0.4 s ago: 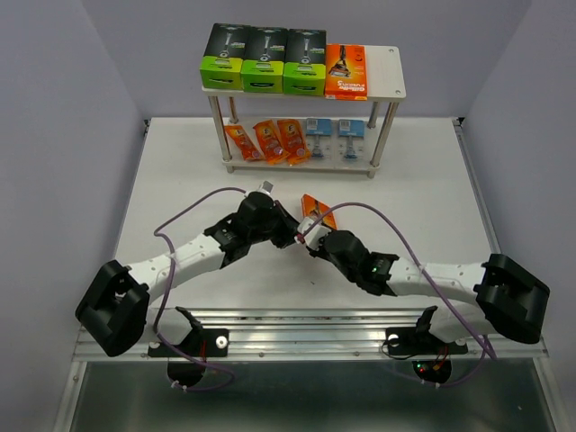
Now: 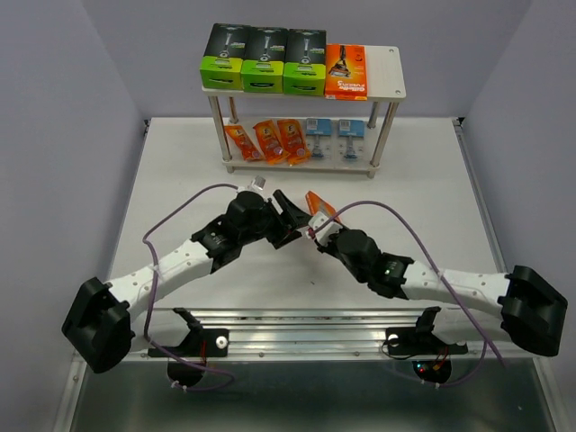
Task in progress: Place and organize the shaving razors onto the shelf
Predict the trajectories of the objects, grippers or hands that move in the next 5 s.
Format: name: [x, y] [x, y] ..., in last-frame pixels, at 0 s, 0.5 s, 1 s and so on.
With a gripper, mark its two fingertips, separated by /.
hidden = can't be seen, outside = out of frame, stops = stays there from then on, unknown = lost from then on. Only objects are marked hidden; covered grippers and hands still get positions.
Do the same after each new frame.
orange razor box: [322, 211] [351, 148] [380, 85] [393, 55] [388, 64] [389, 64] [389, 67] [388, 71] stops
robot's left gripper: [301, 233]/[315, 220] [259, 223]/[275, 206] [248, 224]/[265, 205] [242, 223]/[260, 204] [235, 221]/[253, 200] [239, 221]/[258, 200] [239, 220]/[257, 200] [238, 220]/[257, 200] [237, 219]/[256, 199] [235, 221]/[254, 203] [217, 221]/[239, 202]
robot's right gripper: [329, 230]/[334, 224] [349, 187]/[356, 177] [354, 91]/[361, 82] [396, 78]/[401, 69] [391, 84]/[394, 76] [393, 81]/[398, 74] [391, 92]/[398, 73] [385, 109]/[395, 78] [383, 111]/[395, 76] [393, 128]/[415, 89] [435, 164]/[466, 184]

